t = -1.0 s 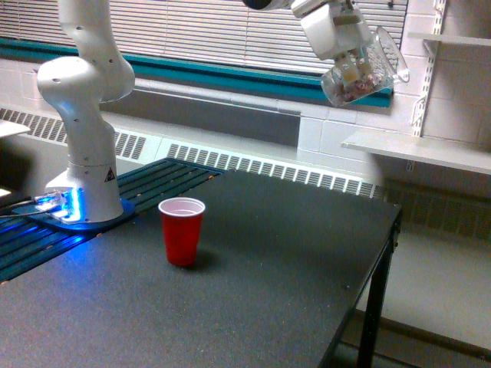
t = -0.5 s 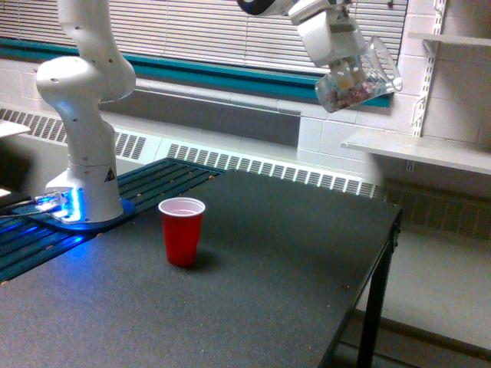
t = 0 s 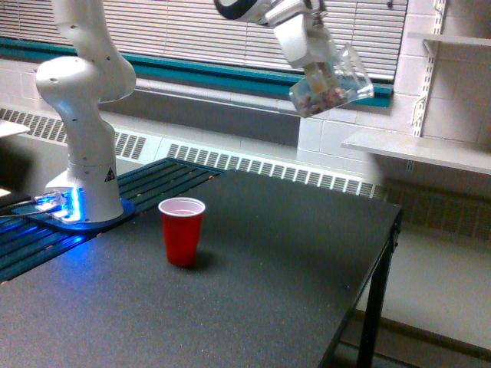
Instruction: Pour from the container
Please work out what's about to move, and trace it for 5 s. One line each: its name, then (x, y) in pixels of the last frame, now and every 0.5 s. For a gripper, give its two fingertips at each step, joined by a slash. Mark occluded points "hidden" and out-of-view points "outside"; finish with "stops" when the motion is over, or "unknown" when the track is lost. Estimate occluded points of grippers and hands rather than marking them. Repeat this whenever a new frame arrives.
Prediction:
clear plastic cup with beads: (332, 84) (295, 103) (253, 130) (215, 150) (193, 145) (182, 145) (173, 143) (165, 140) (158, 142) (153, 150) (154, 153)
white robot gripper: (320, 93)/(334, 87) (283, 111)/(297, 106) (240, 140)/(256, 135) (203, 159)/(221, 156) (180, 152)/(199, 149) (168, 151)/(188, 150) (159, 148)/(180, 147) (149, 145)/(171, 144) (141, 146)/(164, 145) (136, 152)/(160, 151) (138, 155)/(161, 154)

